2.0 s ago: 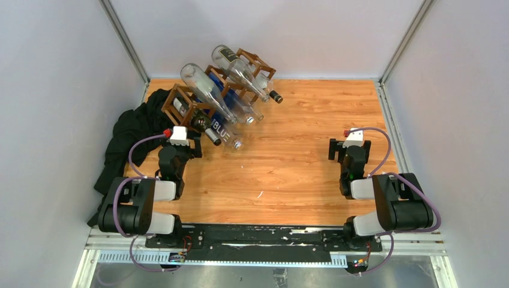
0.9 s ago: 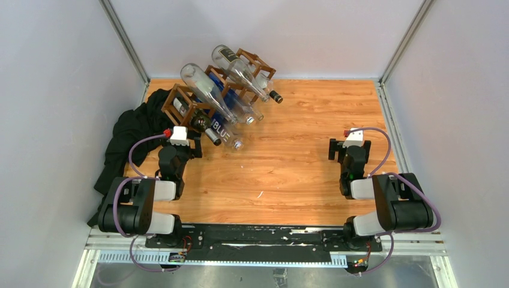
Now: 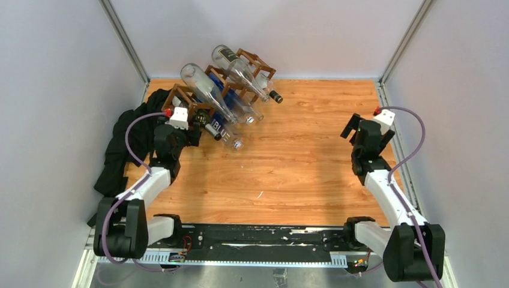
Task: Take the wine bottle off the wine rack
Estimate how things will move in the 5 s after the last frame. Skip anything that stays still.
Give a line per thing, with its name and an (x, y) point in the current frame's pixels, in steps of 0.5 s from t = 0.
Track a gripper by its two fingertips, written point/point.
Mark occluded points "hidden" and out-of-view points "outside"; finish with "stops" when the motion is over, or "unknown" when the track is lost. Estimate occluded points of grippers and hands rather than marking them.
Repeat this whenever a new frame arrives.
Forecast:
clear bottle with pale label: (207, 90) (207, 90) (207, 90) (207, 90) (207, 90) (207, 90) (208, 91) (215, 93) (225, 93) (237, 109) (240, 131)
robot's left gripper: (173, 126)/(196, 129) (168, 116)/(192, 121) (168, 105)/(193, 111) (170, 107)/(194, 113) (172, 109)/(195, 115) (176, 109)/(197, 118) (173, 108)/(195, 119) (170, 92)/(193, 105) (187, 96)/(205, 116) (212, 112)/(216, 139) (226, 120)/(224, 145)
robot's right gripper: (353, 127)/(375, 138) (342, 119)/(363, 130) (275, 95)/(299, 92) (223, 118)/(242, 106) (216, 124)/(231, 112) (220, 121)/(227, 116) (221, 121)/(227, 118) (226, 122)/(231, 122) (238, 121)/(243, 122) (255, 141)/(261, 141) (259, 164)/(264, 162)

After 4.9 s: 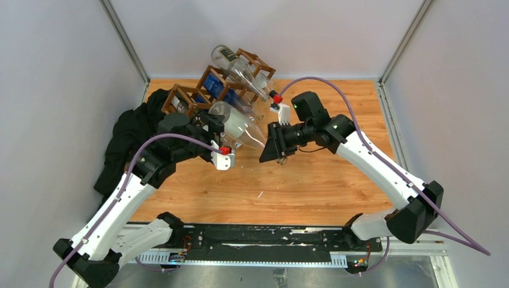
clear bottle with pale label: (241, 128) (233, 145) (232, 152) (230, 156) (231, 151) (228, 142) (228, 137) (231, 137) (239, 140) (259, 146) (284, 147)
robot's left gripper: (225, 117)/(224, 142) (225, 129)/(222, 153) (224, 134)/(222, 158) (223, 137)/(222, 161) (225, 133)/(224, 154) (221, 121)/(225, 141) (217, 121)/(225, 142) (220, 119)/(232, 143) (223, 139)/(234, 162) (224, 131)/(237, 156) (221, 123)/(234, 148)
robot's right gripper: (260, 160)/(265, 158) (257, 177)/(263, 173) (257, 183)/(262, 178) (255, 188)/(260, 182) (257, 186)/(262, 179) (252, 184)/(262, 163) (262, 162)/(277, 140) (256, 150)/(270, 125) (234, 132)/(241, 122) (235, 123)/(241, 116) (277, 123)/(285, 118)

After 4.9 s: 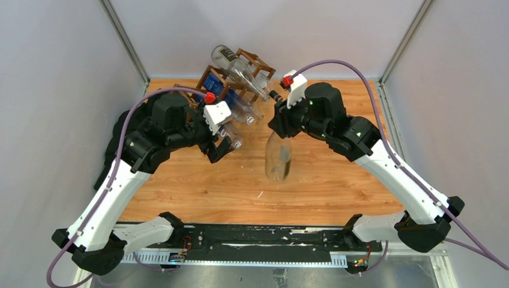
clear bottle with pale label: (278, 153) (302, 128) (310, 100) (305, 94) (299, 89) (294, 84) stops
robot's left gripper: (222, 123)/(235, 148) (213, 110)/(231, 130) (208, 103)/(229, 120) (210, 101)/(230, 118) (214, 101)/(233, 118) (209, 103)/(228, 121) (201, 102)/(221, 117) (199, 99)/(219, 115) (198, 100)/(219, 116) (198, 100)/(218, 116) (196, 103)/(216, 120)
robot's right gripper: (269, 123)/(277, 118) (304, 102)/(313, 99) (309, 73)/(318, 72) (296, 70)/(304, 69) (291, 63)/(299, 61) (286, 58)/(307, 54) (286, 54)/(310, 52) (250, 98)/(268, 95) (242, 92)/(258, 90) (246, 96)/(252, 95) (249, 101)/(255, 101)

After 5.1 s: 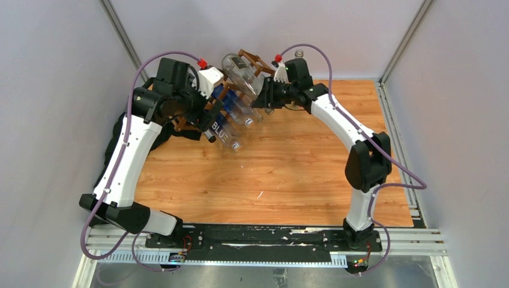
clear bottle with black label: (244, 78) (252, 94) (250, 116) (243, 133) (234, 142) (232, 144) (235, 139) (241, 132) (243, 130) (247, 132) (299, 138)
robot's left gripper: (195, 104)/(214, 122) (195, 106)/(212, 127) (212, 113)/(216, 142) (225, 117)/(222, 144) (226, 124)/(219, 148) (227, 125)/(222, 148) (225, 125)/(228, 149) (228, 125)/(236, 150) (229, 131)/(238, 155) (230, 128)/(242, 153) (230, 114)/(244, 137)
robot's right gripper: (252, 106)/(258, 107) (262, 123)/(267, 124) (264, 147)/(269, 147) (258, 165)/(262, 164) (251, 174)/(255, 171) (250, 173)/(257, 167) (256, 153)/(270, 139) (255, 140)/(271, 125) (243, 123)/(254, 114) (247, 117)/(254, 113) (297, 109)/(306, 106)

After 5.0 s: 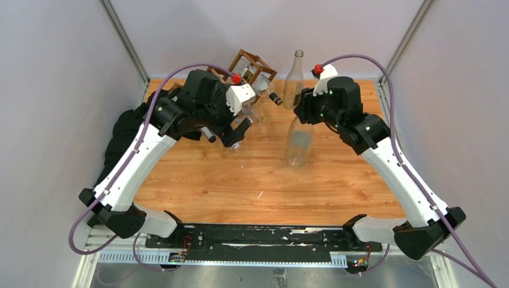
clear bottle with black label: (300, 138) (323, 113) (324, 100) (321, 90) (322, 87) stops
robot's left gripper: (230, 114)/(244, 137) (215, 111)/(232, 129) (207, 109)/(224, 128) (205, 108)/(222, 127) (192, 109)/(211, 125) (181, 107)/(203, 123) (176, 123)/(197, 138) (154, 118)/(177, 129) (155, 118)/(178, 129) (156, 121)/(178, 132) (161, 125)/(181, 136)
robot's right gripper: (296, 109)/(306, 107) (325, 86)/(335, 85) (330, 70)/(339, 70) (323, 67)/(332, 68) (319, 60)/(340, 62) (302, 78)/(327, 81) (228, 123)/(248, 116) (196, 137)/(213, 130) (195, 140)/(209, 135) (198, 134)/(203, 133) (204, 140)/(209, 139)

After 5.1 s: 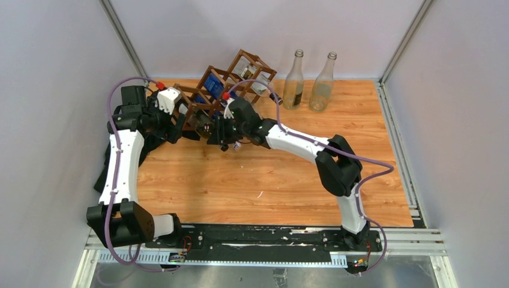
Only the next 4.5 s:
dark green wine bottle: (200, 123) (210, 130) (219, 137) (225, 150) (228, 167) (226, 173) (230, 167) (235, 154) (236, 149) (256, 147)
robot's left gripper: (161, 123)/(181, 134) (161, 123)/(181, 135) (167, 124)/(185, 143) (196, 136)/(202, 163) (216, 151)/(212, 179) (216, 161)/(211, 184) (216, 158)/(217, 180) (221, 150)/(228, 172) (222, 150)/(230, 171) (221, 139)/(231, 164)
robot's right gripper: (208, 143)/(213, 142) (220, 154)/(226, 153) (231, 163)/(237, 162) (245, 175)/(249, 173) (250, 188)/(255, 184) (246, 196)/(249, 190) (240, 178)/(254, 163) (246, 147)/(263, 138) (242, 135)/(251, 132) (256, 126)/(263, 125)

